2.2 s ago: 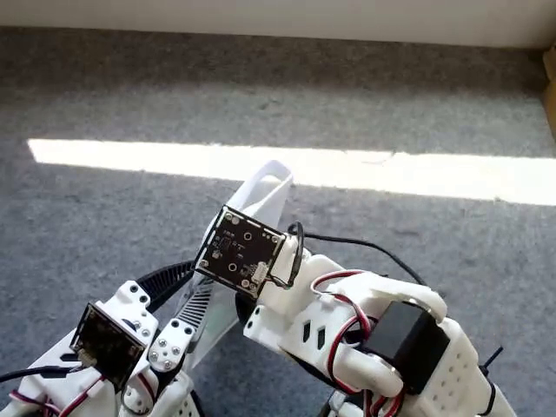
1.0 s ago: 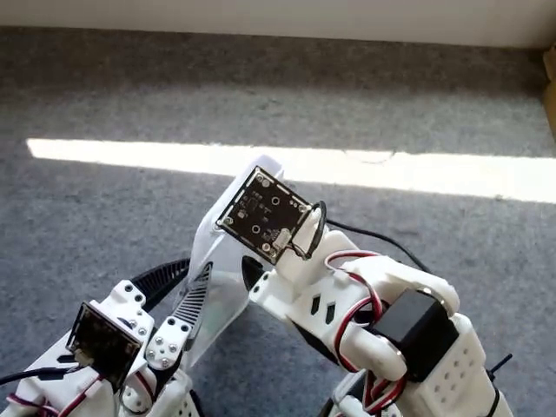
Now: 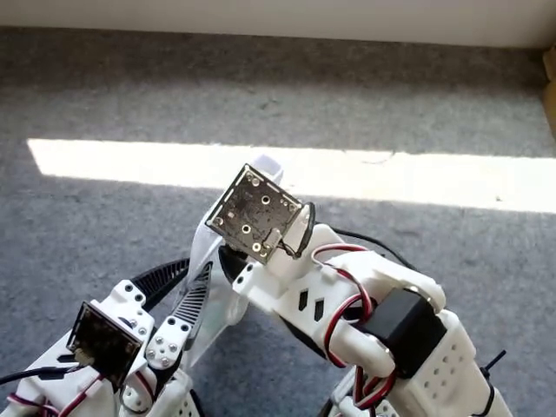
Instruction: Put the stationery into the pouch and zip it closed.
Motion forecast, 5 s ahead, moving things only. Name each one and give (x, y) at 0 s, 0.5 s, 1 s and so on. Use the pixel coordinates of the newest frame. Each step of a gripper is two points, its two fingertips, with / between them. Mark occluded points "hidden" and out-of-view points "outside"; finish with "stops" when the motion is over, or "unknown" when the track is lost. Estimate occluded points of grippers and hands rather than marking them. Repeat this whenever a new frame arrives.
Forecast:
translucent white zipper pouch: (229, 258) (231, 259) (232, 261) (233, 262) (236, 256) (238, 251) (239, 247) (239, 244) (268, 233) (305, 213) (291, 198)
green and white glue stick: (214, 317) (216, 313) (218, 308) (221, 304) (220, 303) (219, 302) (218, 301) hidden hidden (269, 252) (267, 241)
left gripper: (206, 258)/(211, 262) (209, 257)/(214, 261) (212, 256)/(217, 260) (215, 255)/(221, 259) (218, 252)/(223, 257) (221, 251)/(226, 256) (222, 249)/(227, 254) (222, 247)/(227, 252) (210, 251)/(214, 256) (190, 259)/(190, 263) (187, 259)/(187, 263)
right gripper: (221, 246)/(238, 223) (232, 240)/(246, 222) (244, 234)/(254, 220) (255, 228)/(261, 219) (266, 211)/(272, 201) (275, 196)/(282, 186) (280, 186)/(288, 176) (281, 178)/(289, 168) (322, 170)/(330, 162) (374, 149)/(382, 142) (351, 120)/(359, 114)

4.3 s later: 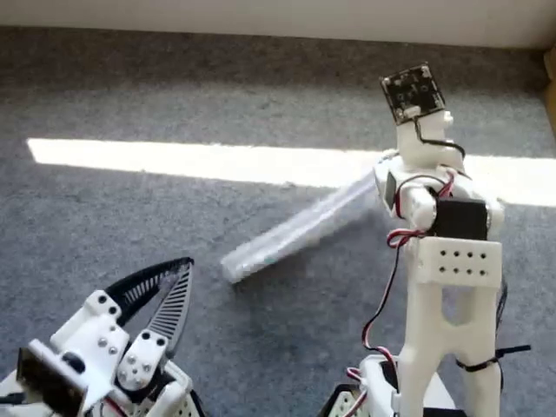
translucent white zipper pouch: (311, 219) (297, 204) (282, 189) (280, 180) (286, 213) (295, 224) (300, 236) (299, 239) (294, 232) (291, 232) (289, 232)
green and white glue stick: (269, 257) (268, 245) (266, 234) (277, 218) hidden hidden hidden hidden hidden hidden hidden
left gripper: (191, 259)/(191, 263) (189, 259)/(189, 263) (186, 259)/(186, 263) (186, 255)/(187, 260) (181, 246)/(229, 271) (216, 244)/(264, 285) (243, 249)/(275, 289) (259, 253)/(273, 282) (258, 256)/(264, 271) (253, 259)/(258, 273) (252, 258)/(257, 273)
right gripper: (383, 160)/(391, 154) (361, 132)/(368, 126) (338, 103)/(346, 97) (284, 111)/(291, 104) (256, 198)/(263, 192) (255, 232)/(262, 225) (259, 258)/(265, 250) (265, 270)/(272, 259) (305, 234)/(316, 226) (340, 205)/(360, 194) (298, 249)/(329, 225)

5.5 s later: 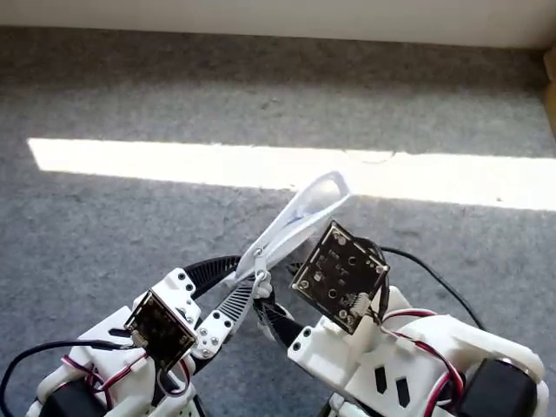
translucent white zipper pouch: (289, 231) (288, 230) (288, 229) (290, 230) (292, 231) (292, 230) (291, 230) (291, 229) (291, 228) (292, 229) (271, 216)
left gripper: (251, 257)/(256, 272) (251, 257)/(255, 271) (251, 256)/(256, 272) (253, 257)/(258, 272) (254, 258)/(260, 272) (255, 258)/(261, 272) (255, 257)/(260, 269) (251, 253)/(256, 264) (245, 247)/(250, 258) (244, 246)/(249, 256) (220, 229)/(225, 237)
right gripper: (256, 299)/(288, 267) (247, 289)/(275, 255) (253, 275)/(276, 248) (274, 258)/(289, 239) (297, 241)/(307, 228) (323, 212)/(333, 202) (343, 197)/(354, 187) (360, 192)/(370, 183) (382, 186)/(392, 178) (391, 193)/(401, 186) (379, 202)/(391, 194)

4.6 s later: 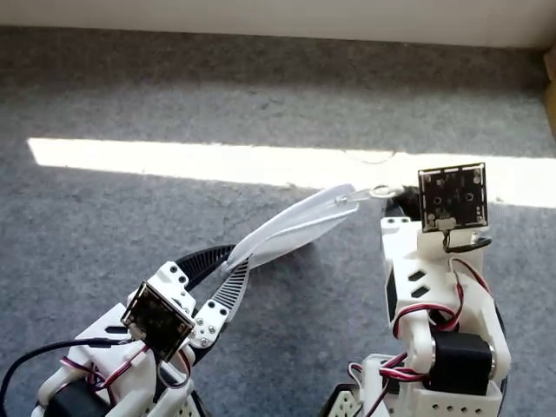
translucent white zipper pouch: (292, 229) (266, 212) (240, 195) (214, 178) stops
left gripper: (244, 246)/(249, 256) (214, 225)/(219, 233) (183, 205)/(189, 209) (153, 184)/(158, 185) (150, 181)/(154, 182) (166, 211)/(171, 212) (173, 262)/(177, 263) (158, 283)/(162, 284) (151, 294)/(156, 295) stops
right gripper: (393, 195)/(402, 188) (376, 204)/(388, 195) (359, 212)/(374, 203) (341, 220)/(361, 211) (341, 234)/(346, 234) (343, 256)/(348, 255) (345, 280)/(350, 278) (344, 286)/(349, 284) stops

